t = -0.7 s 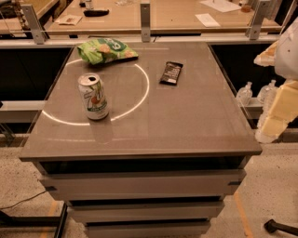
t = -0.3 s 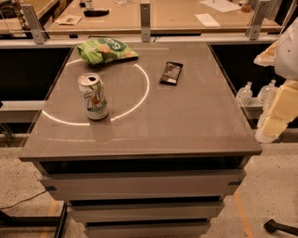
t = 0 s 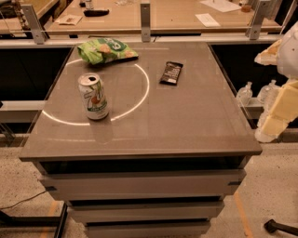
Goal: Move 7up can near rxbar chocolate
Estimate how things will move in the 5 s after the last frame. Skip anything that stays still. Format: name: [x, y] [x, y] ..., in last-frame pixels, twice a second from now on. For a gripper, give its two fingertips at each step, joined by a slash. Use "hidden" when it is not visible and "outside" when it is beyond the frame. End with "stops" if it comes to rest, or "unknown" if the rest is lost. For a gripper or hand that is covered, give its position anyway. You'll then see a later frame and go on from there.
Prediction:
robot gripper: [261, 138]/[256, 60] [257, 137]/[256, 59] [248, 138]/[252, 66] [237, 137]/[244, 74] [232, 131]/[237, 72] [220, 129]/[227, 72] [193, 135]/[210, 79] [165, 140]/[192, 86] [138, 139]/[172, 87] [115, 134]/[151, 85] [94, 129]/[131, 82]

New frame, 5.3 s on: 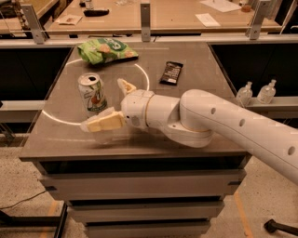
7up can: [94, 97] [94, 97] [93, 98] [92, 99] [102, 102] [126, 105] [146, 100] [160, 91] [168, 81] [179, 79] [185, 77]
robot gripper: [83, 126]/[120, 81] [75, 122]/[113, 78] [74, 115]/[105, 80] [75, 108]/[95, 84] [87, 107]/[103, 88] [111, 109]/[129, 91] [132, 103]/[149, 86] [146, 94]/[164, 78] [155, 83]/[172, 69] [166, 81]/[183, 67] [172, 79]/[188, 66]

